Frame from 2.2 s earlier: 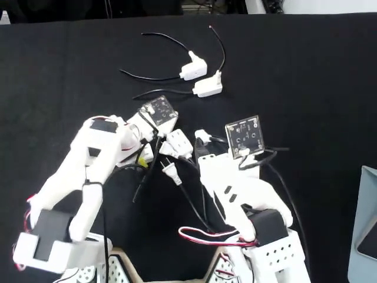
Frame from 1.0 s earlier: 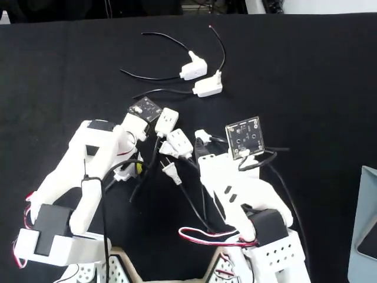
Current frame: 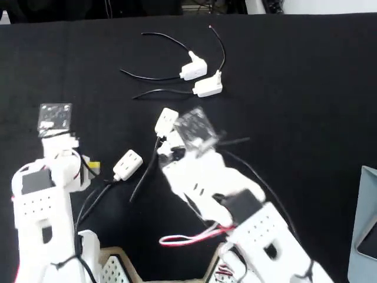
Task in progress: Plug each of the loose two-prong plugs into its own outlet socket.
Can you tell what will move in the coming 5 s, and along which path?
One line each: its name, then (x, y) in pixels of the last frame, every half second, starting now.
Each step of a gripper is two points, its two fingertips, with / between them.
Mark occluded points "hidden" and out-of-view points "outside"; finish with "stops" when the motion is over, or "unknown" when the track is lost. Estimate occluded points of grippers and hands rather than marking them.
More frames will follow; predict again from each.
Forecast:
white outlet socket with black cord: (128, 165) (128, 165) (128, 165) (128, 165) (127, 165) (126, 163) (150, 143) (181, 118) (200, 103) stops
white two-prong plug with black cord: (166, 149) (154, 149) (142, 148) (130, 148) hidden hidden hidden hidden hidden (207, 94) (207, 94)
left gripper: (70, 160)/(100, 165) (67, 166)/(96, 168) (65, 171)/(93, 172) (62, 176)/(90, 175) stops
right gripper: (162, 154)/(171, 148) (151, 154)/(160, 147) (140, 153)/(149, 146) (129, 153)/(138, 146) (130, 159)/(139, 152) (128, 157)/(137, 150) (152, 136)/(163, 131) (183, 112)/(197, 108) (194, 107)/(210, 105) (175, 134)/(192, 131) (170, 146)/(187, 143)

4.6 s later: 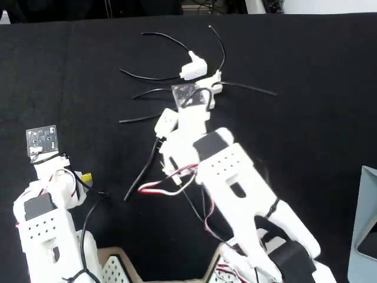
white outlet socket with black cord: (180, 143) (180, 143) (180, 143) (180, 143) hidden (186, 136) stops
right gripper: (171, 140)/(188, 136) (169, 148)/(187, 145) (169, 149)/(186, 147) (168, 147)/(184, 146) (167, 154)/(183, 152) (178, 151)/(193, 152) (181, 150)/(197, 152) (182, 150)/(198, 152) (178, 151)/(194, 153) (175, 152)/(190, 153) (184, 150)/(200, 153)

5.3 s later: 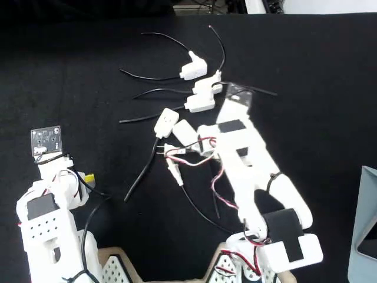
white two-prong plug with black cord: (171, 151) (172, 153) (172, 155) (173, 156) (173, 160) (200, 152) hidden hidden (210, 157) (209, 158) (208, 158)
white two-prong plug with black cord: (175, 172) (175, 173) (176, 174) (176, 174) (177, 178) (187, 179) stops
right gripper: (199, 149)/(213, 155) (199, 150)/(214, 156) (199, 150)/(214, 156) (199, 149)/(210, 155) (196, 150)/(202, 153) (217, 141)/(224, 143) (242, 137)/(249, 136) (213, 144)/(219, 141) (194, 150)/(199, 145) stops

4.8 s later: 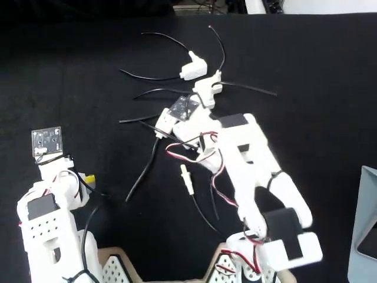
white two-prong plug with black cord: (209, 158) (206, 159) (207, 158) (207, 158) (207, 151) (184, 149) hidden hidden hidden hidden hidden
left gripper: (67, 178)/(94, 178) (67, 178)/(94, 178) (67, 178)/(94, 178) (67, 178)/(94, 178) (67, 178)/(94, 178) (71, 170)/(100, 171) (86, 161)/(117, 165) (103, 153)/(135, 160) (120, 145)/(154, 154) (121, 136)/(153, 144) (122, 127)/(153, 134)
right gripper: (192, 152)/(197, 146) (193, 153)/(197, 147) (192, 152)/(197, 147) (192, 152)/(197, 147) (193, 142)/(198, 137) (172, 137)/(177, 133) (163, 145)/(168, 140) (159, 156)/(165, 151) (156, 167)/(161, 162) (188, 151)/(194, 147) (220, 134)/(227, 132)

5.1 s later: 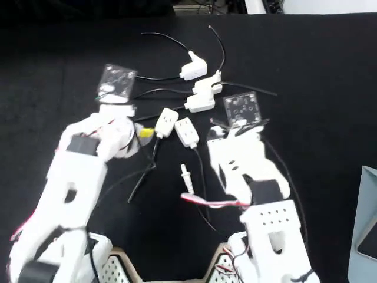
white outlet socket with black cord: (167, 122) (167, 122) (164, 123) (150, 145) (140, 168) hidden hidden hidden hidden (108, 155) (116, 158)
left gripper: (123, 126)/(153, 132) (148, 116)/(173, 123) (155, 118)/(173, 126) (143, 139)/(159, 149) (132, 166)/(148, 176) (130, 173)/(146, 183) (131, 174)/(147, 184) (119, 163)/(135, 170) (108, 152)/(124, 155) (99, 145)/(122, 151) (107, 148)/(130, 156)
right gripper: (227, 131)/(234, 129) (239, 123)/(246, 121) (240, 123)/(247, 121) (240, 123)/(247, 121) (238, 123)/(245, 122) stops

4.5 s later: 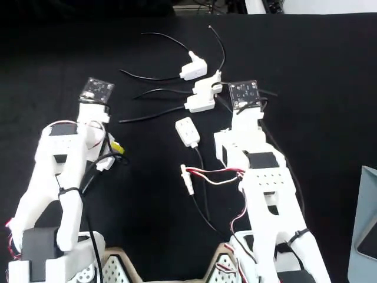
white outlet socket with black cord: (108, 155) (117, 158) (126, 161) (131, 163) (132, 163) (132, 163) (131, 163) (130, 162) (132, 164) (131, 165) (132, 161)
left gripper: (99, 145)/(123, 152) (108, 149)/(131, 157) (117, 152)/(139, 162) (120, 154)/(145, 165) (90, 158)/(118, 162) (74, 160)/(102, 161) stops
right gripper: (236, 123)/(243, 122) (236, 123)/(243, 122) (236, 123)/(243, 122) (236, 123)/(243, 122) (194, 133)/(201, 130) (149, 144)/(155, 139) (138, 151)/(143, 145) (134, 152)/(139, 147) (136, 154)/(141, 149) (134, 155)/(139, 150) (135, 151)/(140, 146)

